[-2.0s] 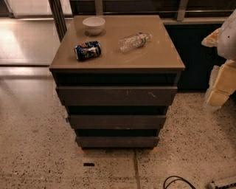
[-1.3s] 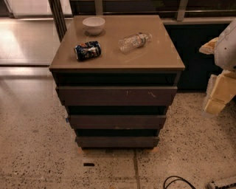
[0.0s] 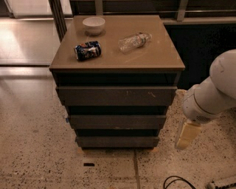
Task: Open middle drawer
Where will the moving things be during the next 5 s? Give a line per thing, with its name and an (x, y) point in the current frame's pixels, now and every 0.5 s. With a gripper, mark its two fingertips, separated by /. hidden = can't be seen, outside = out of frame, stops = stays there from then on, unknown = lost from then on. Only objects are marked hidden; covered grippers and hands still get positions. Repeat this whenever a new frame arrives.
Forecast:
robot gripper: (177, 92)/(179, 148) (172, 99)/(173, 152) (165, 106)/(165, 155) (159, 110)/(159, 156) (156, 110)/(156, 155) (149, 113)/(151, 154) (144, 120)/(145, 158) (142, 118)/(144, 156) (138, 114)/(140, 151) (137, 114)/(139, 150) (134, 114)/(137, 149)

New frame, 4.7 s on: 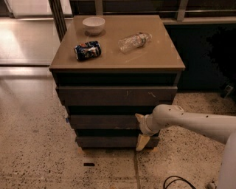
gray middle drawer: (117, 122) (117, 122) (117, 122) (117, 122) (117, 122) (117, 123) (117, 124) (117, 124) (117, 124) (117, 126) (117, 129)
robot gripper: (136, 114)/(138, 150) (134, 114)/(136, 148) (134, 112)/(137, 145) (136, 110)/(138, 142) (137, 109)/(139, 138) (135, 111)/(138, 141) (133, 114)/(138, 144) (133, 114)/(137, 145) (133, 115)/(137, 147) (134, 119)/(138, 150) (134, 123)/(139, 153)

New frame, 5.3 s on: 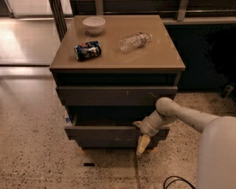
gray middle drawer: (117, 129) (117, 129) (117, 131) (117, 133) (117, 137) (117, 137) (117, 137) (117, 139) (117, 141) (117, 143) (117, 145)
robot gripper: (133, 124)/(138, 155) (133, 124)/(138, 156) (133, 128)/(139, 159) (133, 132)/(139, 163) (132, 138)/(139, 174) (131, 139)/(138, 175) (128, 140)/(135, 179) (126, 143)/(135, 182) (125, 147)/(134, 185) (124, 151)/(134, 188) (125, 155)/(136, 188)

